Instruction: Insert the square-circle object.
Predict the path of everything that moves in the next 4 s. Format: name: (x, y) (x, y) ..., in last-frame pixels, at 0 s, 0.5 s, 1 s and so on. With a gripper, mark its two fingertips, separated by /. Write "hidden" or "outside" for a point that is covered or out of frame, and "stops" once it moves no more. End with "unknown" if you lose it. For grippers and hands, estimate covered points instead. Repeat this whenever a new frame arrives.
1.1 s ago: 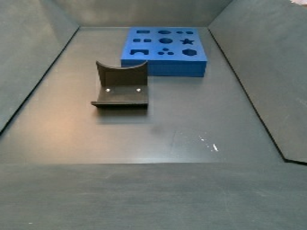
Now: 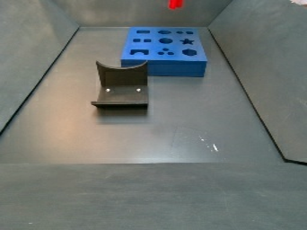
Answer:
red square-circle peg: (176, 1) (184, 3) (185, 9) (190, 13) (189, 14) (188, 17) (190, 22) (183, 24) (181, 24)
blue shape board: (164, 51) (164, 51) (164, 51) (164, 51) (164, 51) (165, 51) (166, 51) (159, 48) (156, 46)
robot gripper: outside outside (189, 4)/(185, 3) (192, 10)/(190, 8) (190, 12)/(188, 10) (189, 16)/(188, 14) (190, 21)/(189, 19) (184, 24)/(183, 21) (181, 25)/(181, 22)

